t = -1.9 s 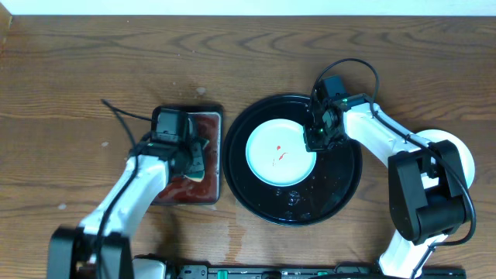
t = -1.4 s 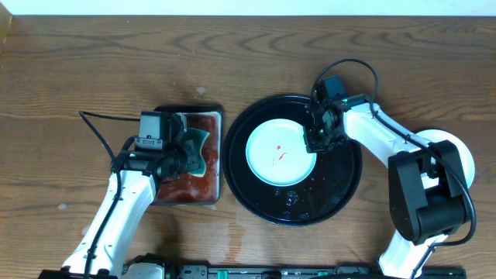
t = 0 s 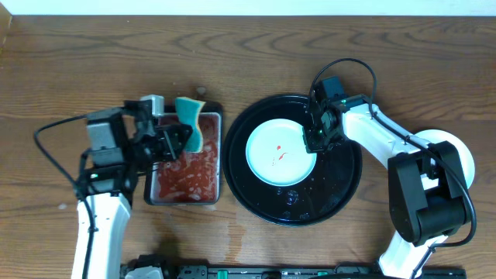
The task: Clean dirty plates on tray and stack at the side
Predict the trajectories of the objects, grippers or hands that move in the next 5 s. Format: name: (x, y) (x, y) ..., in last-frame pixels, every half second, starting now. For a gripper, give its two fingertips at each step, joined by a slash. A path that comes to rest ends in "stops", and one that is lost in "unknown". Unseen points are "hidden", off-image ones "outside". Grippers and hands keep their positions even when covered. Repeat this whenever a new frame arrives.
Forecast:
green and yellow sponge: (190, 124) (190, 124) (190, 124) (190, 124) (190, 124) (190, 124) (188, 130) (192, 143) (234, 142) (262, 143) (267, 149)
robot's left gripper: (193, 122)/(194, 122) (190, 123)/(191, 123) (190, 123)/(192, 123) (190, 123)/(192, 123) (191, 123)/(192, 123) (191, 123)/(192, 124) (190, 123)/(191, 123) (192, 148)/(193, 147) (231, 124)/(234, 124) (285, 141)/(287, 141) (294, 155)/(296, 155)

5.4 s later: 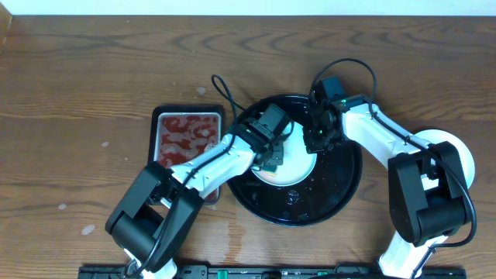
green and yellow sponge: (271, 154) (279, 143) (275, 145) (271, 146) (279, 148) (278, 152) (260, 145) (225, 137) (197, 143) (190, 152) (191, 153)
robot's left gripper: (276, 152)/(278, 152) (287, 140)/(289, 140) (297, 152)/(299, 152) (268, 150)/(270, 150) (286, 140)/(288, 139) (281, 153)/(283, 153) (264, 140)/(266, 140) (224, 127)/(226, 127) (191, 138)/(193, 137) (187, 147)/(203, 146) (180, 157)/(207, 156)

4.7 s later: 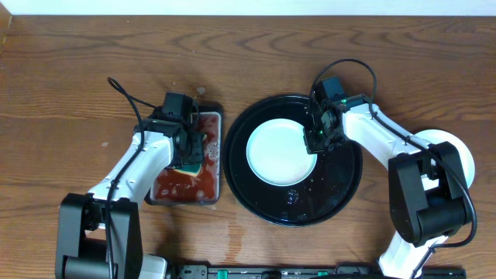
pale mint plate: (281, 153) (277, 156) (275, 156) (298, 143) (308, 142) (304, 140) (301, 134) (304, 129) (309, 124) (312, 122) (319, 116)
robot's left gripper: (184, 150)/(205, 148) (180, 158)/(207, 156) stops
robot's right gripper: (315, 149)/(315, 149) (307, 151)/(307, 151) (308, 145)/(308, 145) (336, 135)/(336, 135) (342, 136)/(342, 136) (333, 133)/(333, 133) (324, 131)/(324, 131) (329, 125)/(329, 125) (334, 121)/(334, 121) (335, 120)/(335, 120) (340, 115)/(340, 115)

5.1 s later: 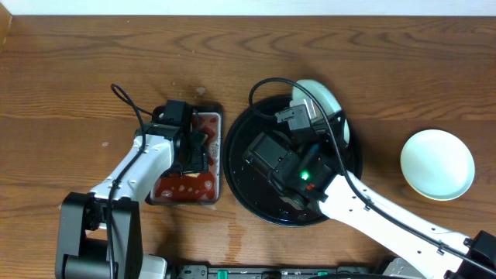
pale mint plate: (320, 115) (319, 109) (335, 113) (376, 130) (404, 147) (427, 161) (430, 162) (431, 160) (431, 149) (432, 138) (427, 131)
robot's right gripper: (342, 113)/(342, 113) (341, 107)/(341, 107) (359, 115)/(359, 115) (412, 139)/(412, 139) (435, 178)/(435, 178) (442, 187)/(449, 207) (436, 181)/(444, 207) (429, 185)/(438, 214) (423, 191)/(434, 222) (414, 153)/(420, 174) (391, 146)/(397, 160)

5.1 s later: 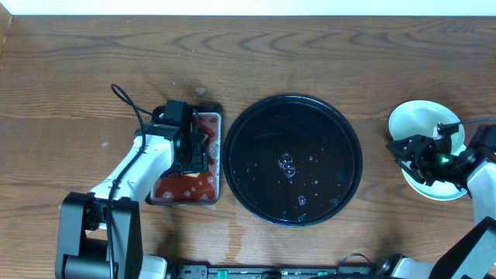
pale mint plate: (426, 130) (426, 129) (427, 127) (427, 122) (427, 122) (427, 122) (421, 125) (422, 137) (437, 159) (438, 164) (438, 164)
robot's right gripper: (388, 144)/(396, 158) (401, 139)/(408, 151) (416, 158)/(422, 172) (415, 146)/(421, 162) (424, 149)/(429, 165) (433, 144)/(436, 159) (428, 151)/(430, 160) (429, 167)/(429, 167) (452, 192)/(452, 192) (450, 184)/(455, 206) (407, 148)/(425, 175)

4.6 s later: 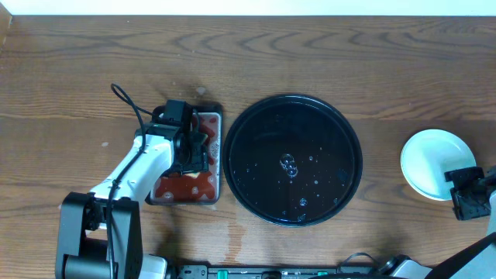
robot's left gripper: (180, 160)/(208, 159) (179, 166)/(207, 164) (172, 161)/(202, 157) (161, 163)/(193, 160) (153, 174)/(186, 172) stops
robot's right gripper: (448, 181)/(454, 206) (388, 144)/(412, 168) (342, 150)/(379, 153) (353, 151)/(395, 153) (367, 179)/(412, 179) (367, 187)/(411, 187) (374, 185)/(418, 188) (376, 159)/(421, 159) (367, 156)/(409, 156) (364, 159)/(407, 158) (364, 159)/(407, 158)

